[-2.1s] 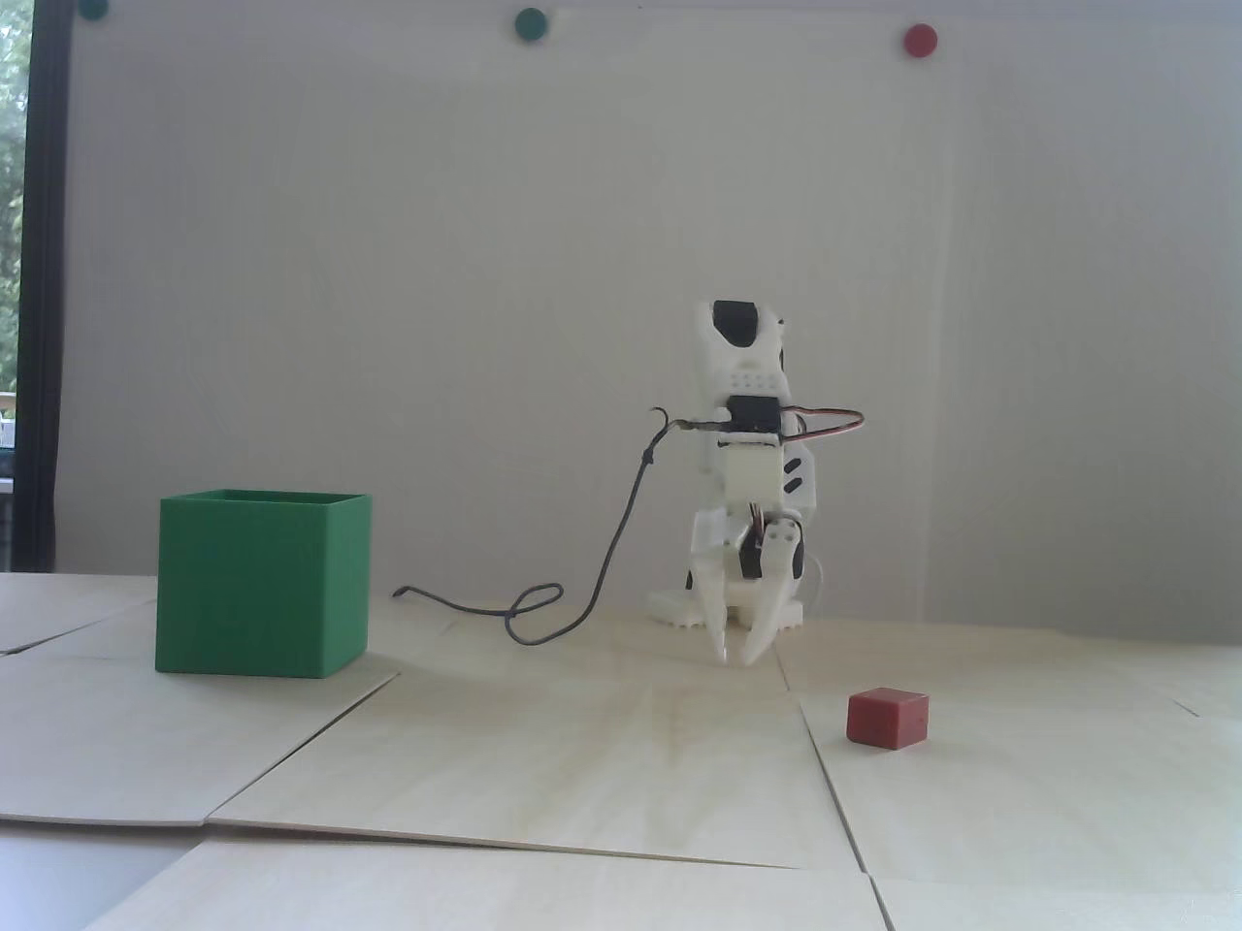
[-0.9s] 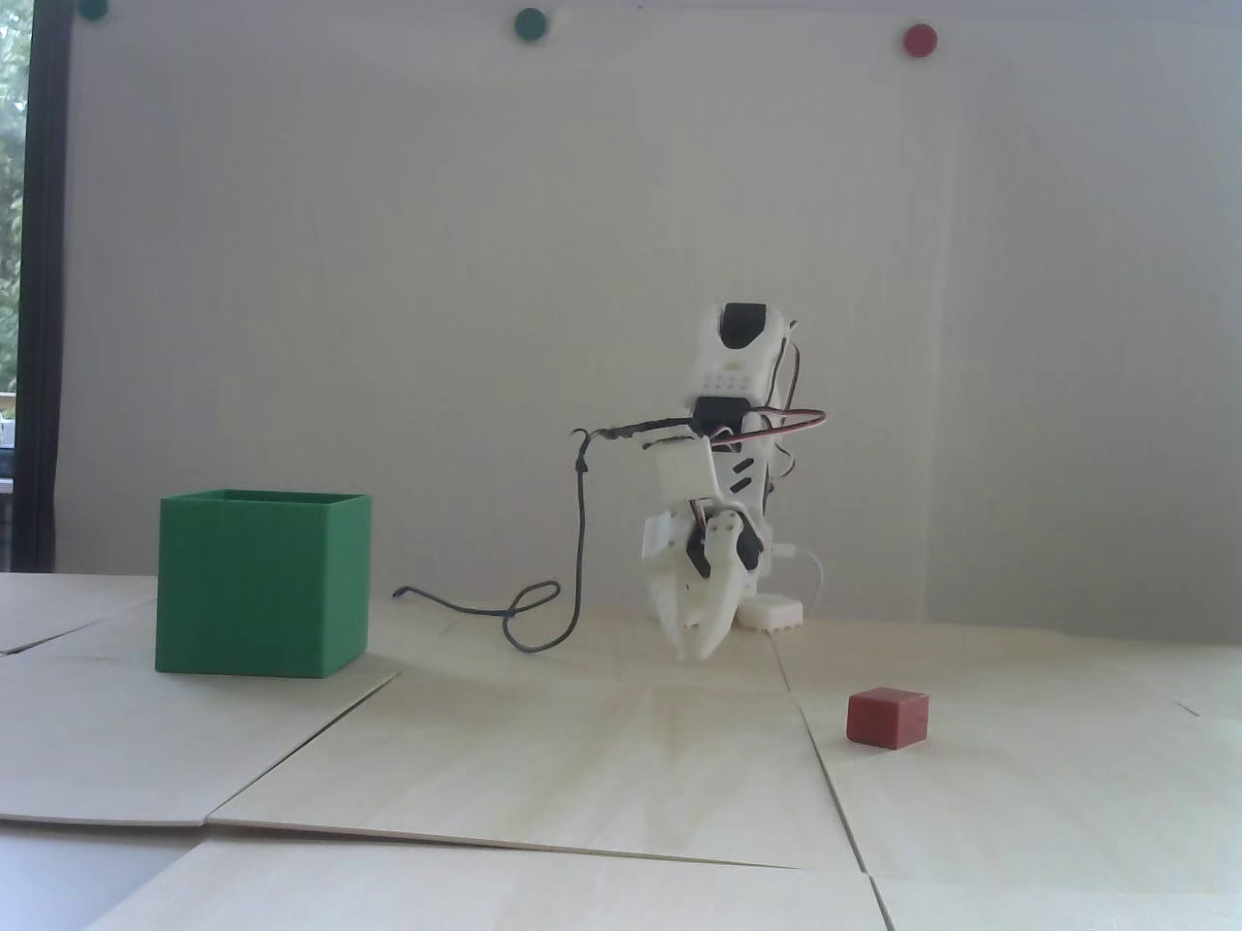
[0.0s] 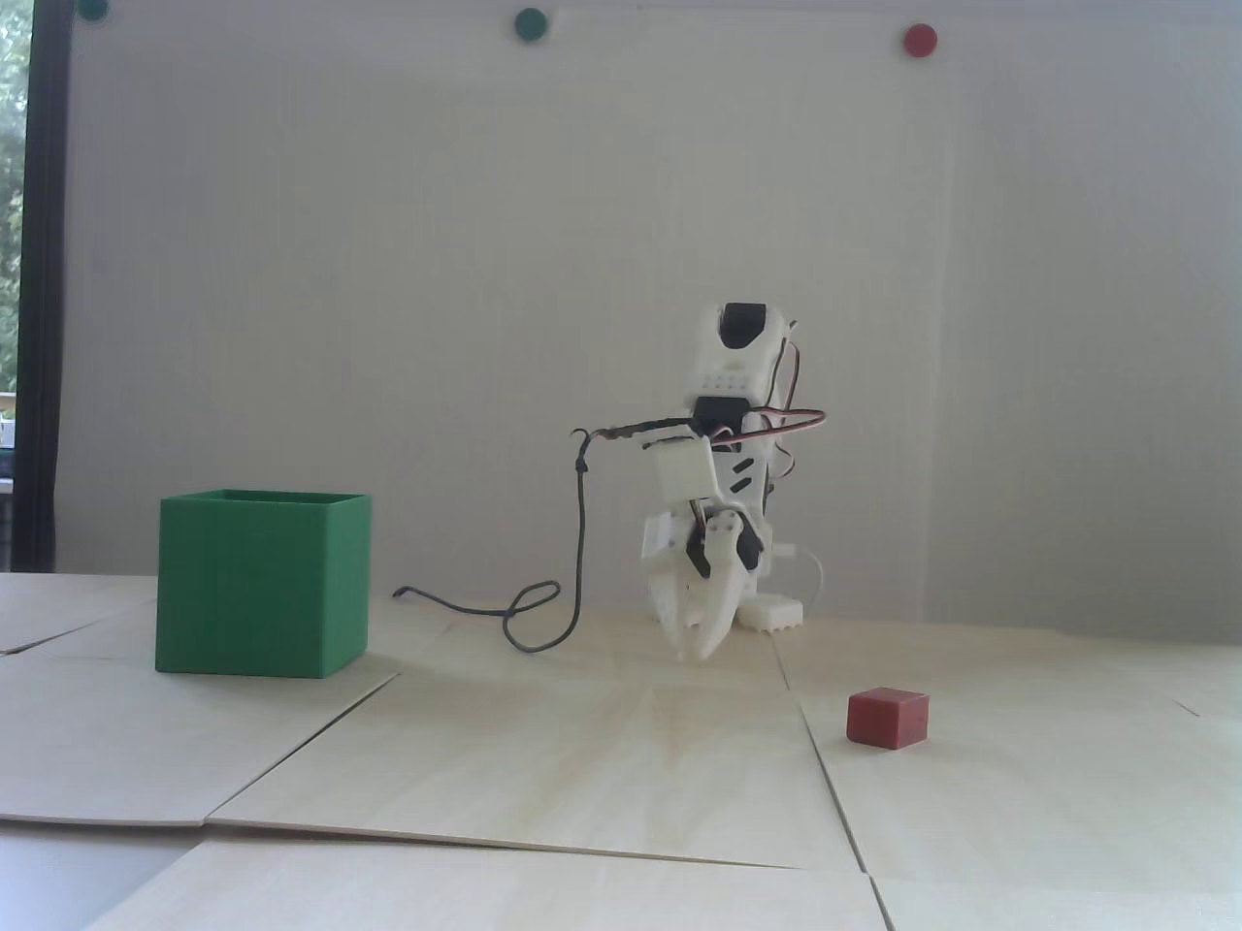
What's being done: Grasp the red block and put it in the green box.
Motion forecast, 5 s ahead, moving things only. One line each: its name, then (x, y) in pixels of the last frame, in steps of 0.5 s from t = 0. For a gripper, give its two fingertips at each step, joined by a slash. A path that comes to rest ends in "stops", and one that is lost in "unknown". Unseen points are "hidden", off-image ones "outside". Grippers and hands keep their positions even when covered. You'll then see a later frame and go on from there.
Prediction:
gripper: (699, 664)/(699, 664) (699, 664)/(699, 664) (699, 664)/(699, 664) (699, 664)/(699, 664) (717, 629)/(715, 626) (723, 588)/(720, 584) (747, 543)/(744, 538) (831, 552)/(830, 546) (845, 553)/(845, 547) (861, 517)/(861, 510) (877, 594)/(877, 578)

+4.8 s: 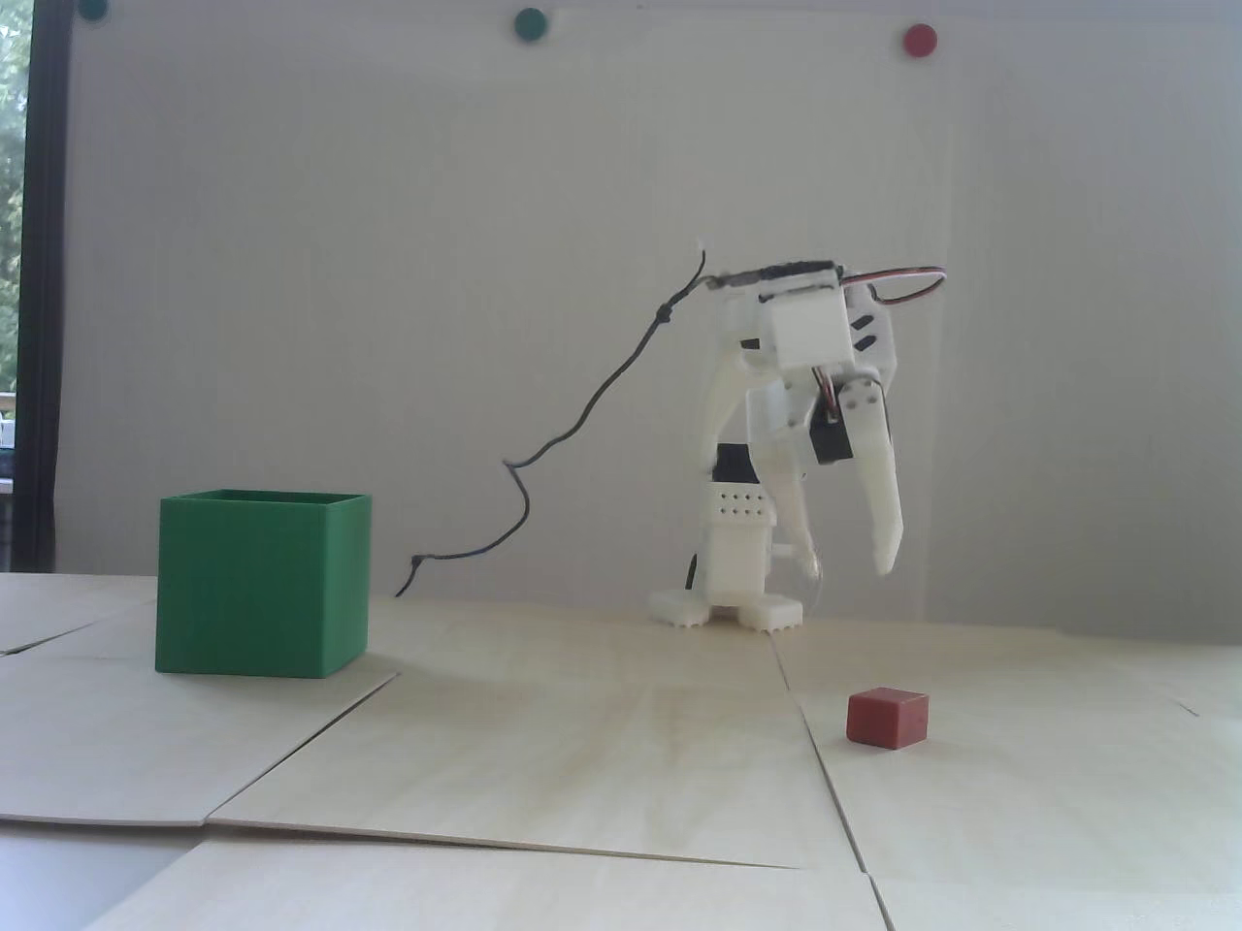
gripper: (874, 563)/(873, 546) (916, 643)/(918, 631) (918, 667)/(917, 656) (905, 640)/(899, 628) (877, 639)/(869, 626) (877, 640)/(870, 626) (875, 679)/(869, 667) (870, 648)/(862, 630) (864, 646)/(855, 622) (853, 699)/(844, 678) (893, 701)/(887, 680)

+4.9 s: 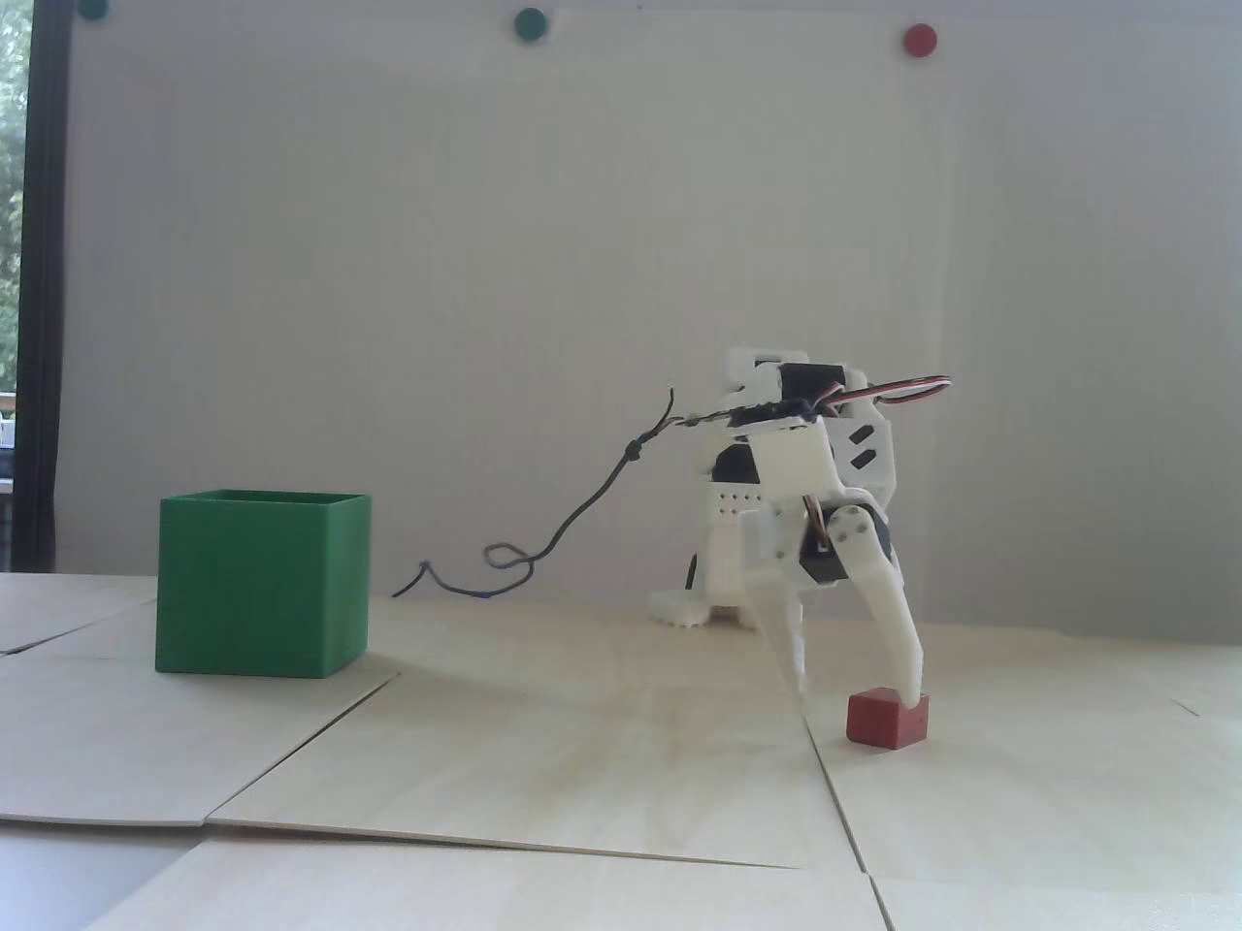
red block: (887, 718) (891, 720) (888, 720) (854, 670) (620, 448) (354, 354) (277, 371) (276, 373) hidden hidden hidden
gripper: (870, 700)/(862, 679) (922, 702)/(919, 681) (946, 740)/(947, 726) (927, 722)/(926, 715) (624, 376)/(615, 361) (327, 296)/(317, 281) (287, 352)/(276, 337) (280, 358)/(269, 343) (273, 359)/(259, 338) (547, 300)/(547, 299) (720, 539)/(720, 539)

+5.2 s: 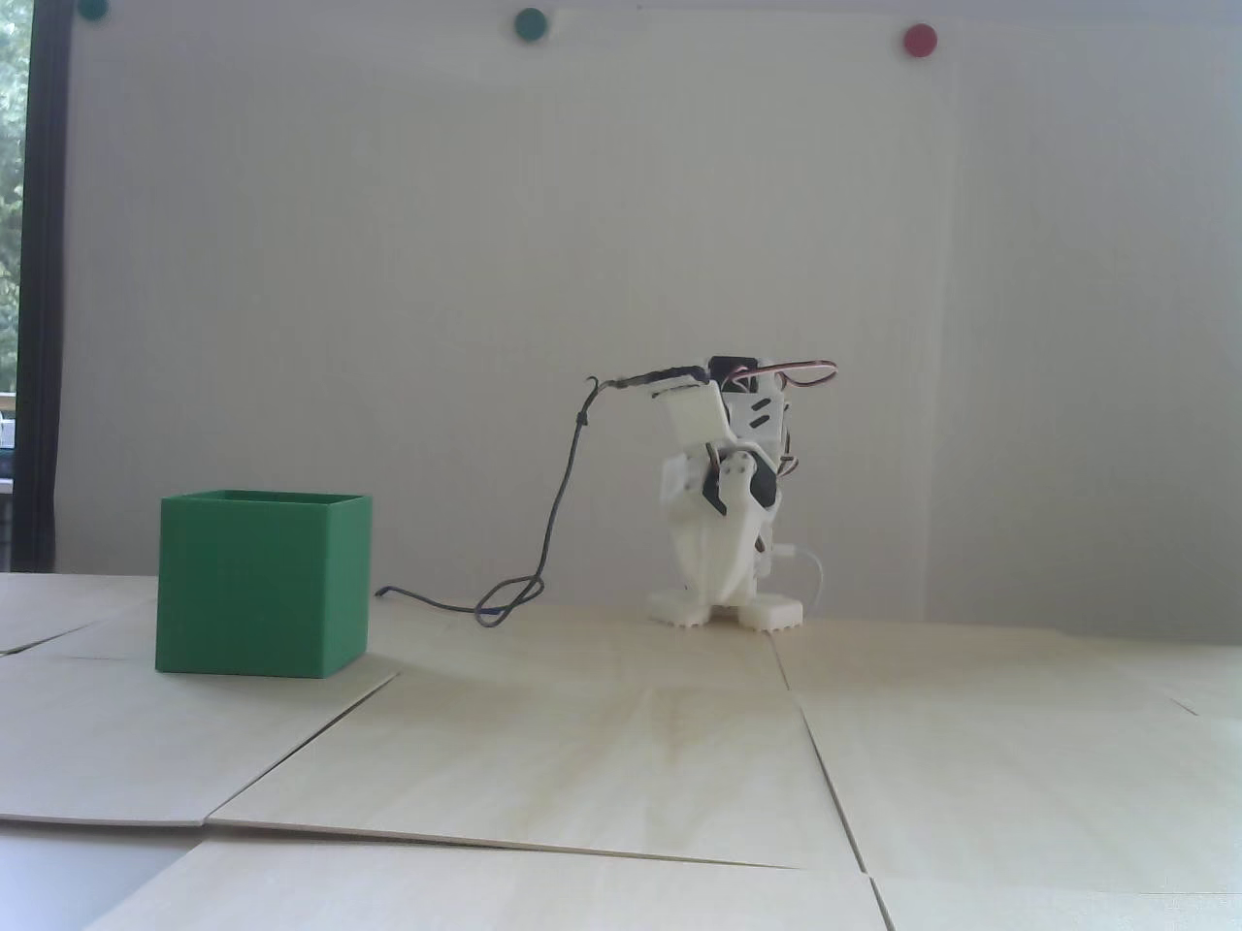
gripper: (731, 574)/(731, 574) (729, 603)/(729, 603) (744, 632)/(744, 631) stops

